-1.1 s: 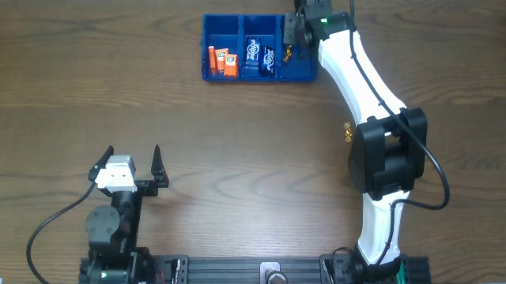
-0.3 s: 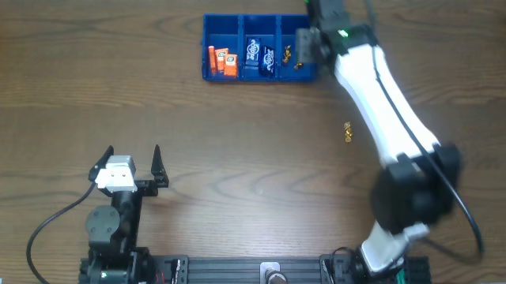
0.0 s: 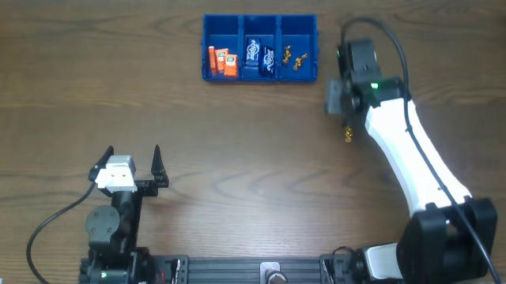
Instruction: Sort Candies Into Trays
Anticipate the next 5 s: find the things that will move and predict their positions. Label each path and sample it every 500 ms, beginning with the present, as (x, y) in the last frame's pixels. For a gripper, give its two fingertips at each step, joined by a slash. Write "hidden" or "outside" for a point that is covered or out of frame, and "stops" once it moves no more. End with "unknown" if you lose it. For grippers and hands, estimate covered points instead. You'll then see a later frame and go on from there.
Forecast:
gold wrapped candy: (348, 132) (348, 132) hidden hidden hidden hidden hidden hidden (304, 59) stops
robot's right gripper: (337, 97)/(364, 100) (342, 120)/(365, 123) (337, 125)/(359, 128) (339, 127)/(359, 130) (346, 128)/(351, 129) (320, 78)/(326, 78) (304, 21)/(310, 21) (293, 27)/(309, 27) (288, 25)/(327, 25) (399, 51)/(453, 64) (361, 128)/(408, 130)

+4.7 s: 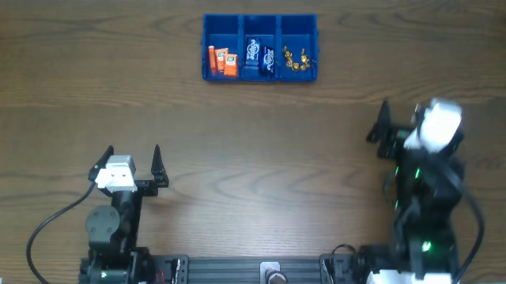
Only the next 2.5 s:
robot's right gripper: (387, 99)/(438, 109) (344, 140)/(388, 134) (334, 147)/(375, 139) stops

